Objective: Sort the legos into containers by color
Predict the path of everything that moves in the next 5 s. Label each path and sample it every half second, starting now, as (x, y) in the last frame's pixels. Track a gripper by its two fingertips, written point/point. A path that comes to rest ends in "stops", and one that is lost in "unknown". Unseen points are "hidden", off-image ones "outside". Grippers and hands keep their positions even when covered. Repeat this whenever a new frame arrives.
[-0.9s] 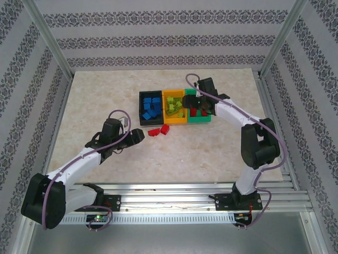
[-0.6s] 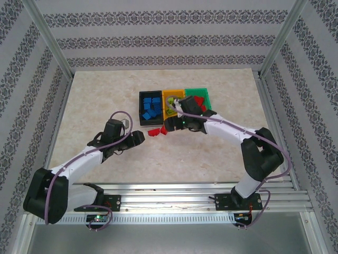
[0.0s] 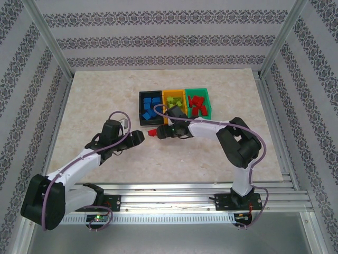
red rounded lego brick: (154, 132) (153, 132) (154, 133) (154, 133) (154, 133) (155, 134) hidden hidden (201, 109) stops
robot's left gripper: (133, 140)/(143, 136) (132, 143)/(142, 139) (136, 140)/(146, 136) (150, 131)/(160, 130) (150, 131)/(161, 131) (157, 132)/(160, 132) (174, 106)/(177, 106) (195, 95)/(202, 95) (176, 106)/(187, 107) (113, 121)/(130, 117) (83, 132)/(102, 126)
robot's right gripper: (160, 134)/(172, 132) (162, 129)/(168, 128) (173, 125)/(179, 124) (191, 102)/(202, 104) (194, 114)/(205, 116) (196, 118)/(208, 120) (206, 125)/(218, 128) (211, 131)/(222, 134) (214, 127)/(228, 132) (229, 123)/(248, 128) (227, 117)/(245, 121)

